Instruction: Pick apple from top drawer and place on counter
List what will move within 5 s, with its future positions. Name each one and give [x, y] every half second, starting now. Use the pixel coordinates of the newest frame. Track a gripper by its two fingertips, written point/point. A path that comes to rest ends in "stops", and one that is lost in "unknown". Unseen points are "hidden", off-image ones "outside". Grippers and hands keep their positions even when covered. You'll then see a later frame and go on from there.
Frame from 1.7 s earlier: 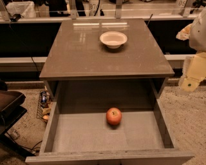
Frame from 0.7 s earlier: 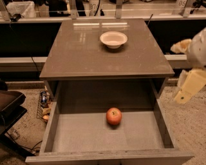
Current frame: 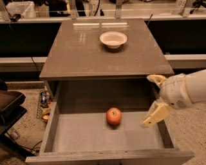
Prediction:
robot gripper: [141, 125]/[147, 77] [121, 124]/[133, 82] [116, 124]/[130, 86] [119, 126]/[132, 89] [122, 127]/[135, 92] [118, 131]/[130, 95] [115, 134]/[124, 98] [110, 133]/[118, 102] [106, 125]/[110, 108] stops

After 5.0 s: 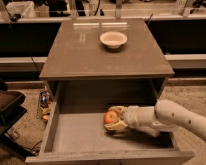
red apple: [111, 119] [112, 109] [112, 99] [106, 81] [100, 63] [94, 48] [88, 44] [80, 45] [68, 48] [60, 51] [61, 55]
robot gripper: [105, 126]/[109, 109] [104, 116]/[109, 98] [104, 107]/[108, 87] [97, 88]/[103, 70] [90, 69]/[97, 52] [84, 50]/[92, 39] [78, 45]/[85, 36] [69, 45]/[77, 37] [58, 49]/[66, 41] [51, 54]/[58, 44] [51, 58]/[58, 48]

